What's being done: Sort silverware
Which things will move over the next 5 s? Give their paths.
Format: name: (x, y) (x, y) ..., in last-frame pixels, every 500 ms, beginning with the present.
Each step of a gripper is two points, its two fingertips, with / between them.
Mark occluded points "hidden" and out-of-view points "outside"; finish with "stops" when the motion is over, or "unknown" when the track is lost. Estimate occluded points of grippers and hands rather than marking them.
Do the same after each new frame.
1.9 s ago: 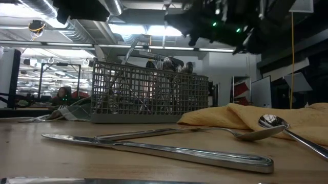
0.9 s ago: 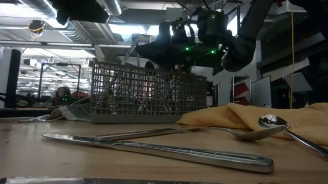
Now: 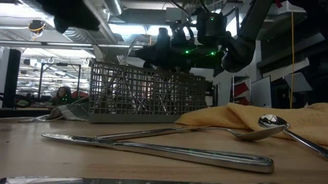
silver table knife: (22, 119) (22, 119) (22, 119) (22, 119) (22, 119) (22, 119) (22, 119) (22, 119) (20, 108) (18, 100) hidden
robot's left gripper: (99, 29)/(99, 25) (32, 74)/(31, 72) (19, 94)/(16, 95) (19, 107)/(16, 110) (30, 112)/(26, 115) (27, 114)/(24, 116) (26, 121)/(23, 123) (24, 122)/(24, 122) (27, 109)/(27, 109) (5, 97)/(5, 97) (74, 31)/(74, 31)
robot's right gripper: (136, 53)/(138, 55) (139, 36)/(141, 38) (143, 13)/(144, 16) (145, 0)/(146, 3) (145, 2)/(145, 5) (145, 2)/(145, 5) (145, 2)/(145, 5) (145, 0)/(146, 3) (153, 1)/(153, 3) (172, 17)/(173, 19) (194, 22)/(196, 23)

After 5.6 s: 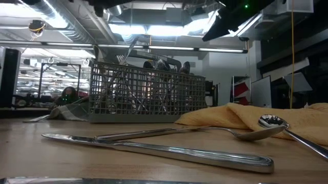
robot's left gripper: outside (148, 37)/(148, 37) (150, 55)/(150, 55) (149, 57)/(151, 56) (147, 37)/(149, 35) (142, 16)/(143, 12) (141, 20)/(142, 17) (139, 28)/(140, 26) (139, 29)/(140, 27) (138, 32)/(139, 31) (138, 33)/(139, 31)
robot's right gripper: (203, 41)/(204, 41) (206, 46)/(207, 45) (210, 50)/(211, 50) (219, 59)/(220, 59) (224, 71)/(227, 71) (217, 94)/(221, 95) (216, 108)/(220, 110) (218, 111)/(222, 113) (220, 111)/(224, 113) (219, 119)/(223, 120) (214, 119)/(218, 121)

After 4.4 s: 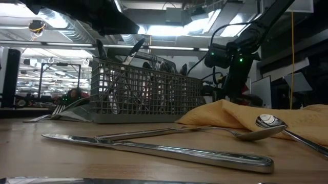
silver fork: (132, 86) (131, 86) (131, 86) (125, 85) stops
silver table knife: (108, 77) (107, 77) (107, 77) (101, 76) stops
grey cutlery basket: (146, 89) (145, 89) (144, 89) (138, 89) stops
robot's left gripper: (138, 32)/(139, 30) (138, 33)/(139, 31) (138, 34)/(138, 32) (137, 34)/(138, 32) (137, 35)/(138, 34) (137, 35)/(138, 34) (137, 35)/(138, 34) (137, 35)/(138, 34) (137, 35)/(138, 34) (131, 26)/(131, 23) (122, 29)/(122, 27)
robot's right gripper: (220, 118)/(225, 119) (214, 119)/(218, 121) (214, 118)/(218, 120) (205, 113)/(209, 114) (206, 114)/(210, 115) (208, 114)/(212, 115) (208, 115)/(212, 116) (209, 114)/(213, 116) (211, 114)/(215, 116) (210, 115)/(214, 117) (210, 120)/(214, 122)

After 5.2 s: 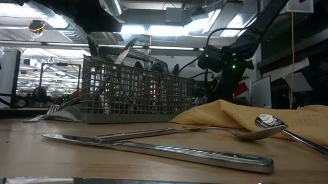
robot's left gripper: (122, 30)/(122, 28) (122, 30)/(122, 27) (121, 32)/(121, 30) (121, 32)/(121, 30) (121, 32)/(121, 30) (121, 32)/(121, 30) (120, 34)/(120, 32) (120, 34)/(120, 32) (120, 34)/(120, 32) (120, 33)/(120, 31) (114, 21)/(114, 18)
robot's right gripper: (209, 121)/(213, 122) (219, 125)/(223, 126) (221, 126)/(225, 126) (222, 126)/(225, 126) (222, 127)/(226, 127) (222, 127)/(224, 127) (219, 119)/(222, 119) (217, 107)/(219, 108) (215, 90)/(217, 91) (196, 53)/(197, 55) (183, 10)/(183, 13)

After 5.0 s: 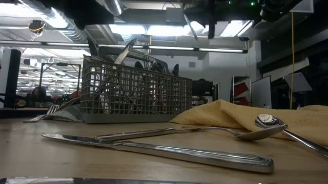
silver table knife: (186, 17) (169, 4) (137, 3) (114, 8) (107, 19) (99, 31) (100, 32) (97, 34) (93, 67) (97, 75) (97, 75)
robot's left gripper: (114, 21)/(114, 18) (107, 6)/(105, 2) (107, 6)/(105, 1) outside outside outside outside outside (98, 5)/(96, 0) (88, 7)/(87, 2) (52, 37)/(53, 33)
robot's right gripper: (183, 10)/(183, 13) outside outside outside (96, 13)/(97, 14) (95, 18)/(97, 19) (97, 24)/(99, 25) (96, 28)/(99, 30) (97, 27)/(102, 30) (112, 31)/(117, 33) (152, 34)/(154, 35)

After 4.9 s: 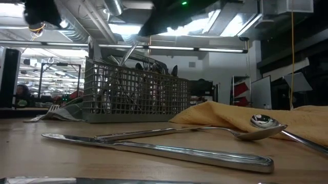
silver fork: (43, 116) (43, 116) (43, 116) (43, 116) (40, 116) (36, 116) (31, 108) (37, 88) (56, 66) (87, 30) (116, 18)
robot's left gripper: (62, 29)/(63, 24) (39, 55)/(44, 54) (35, 76)/(43, 77) (41, 88)/(48, 91) (33, 118)/(41, 120) (35, 120)/(38, 121) (33, 110)/(33, 110) (44, 91)/(44, 91) (64, 71)/(64, 70) (91, 32)/(91, 32) (112, 18)/(112, 18)
robot's right gripper: (141, 35)/(144, 36) (193, 35)/(193, 35) (215, 57)/(215, 57) (230, 79)/(230, 79) (229, 82)/(229, 82) (228, 82)/(229, 82) (228, 82)/(229, 82) (228, 82)/(229, 82) (228, 82)/(229, 82) (228, 82)/(229, 82) (217, 76)/(217, 77)

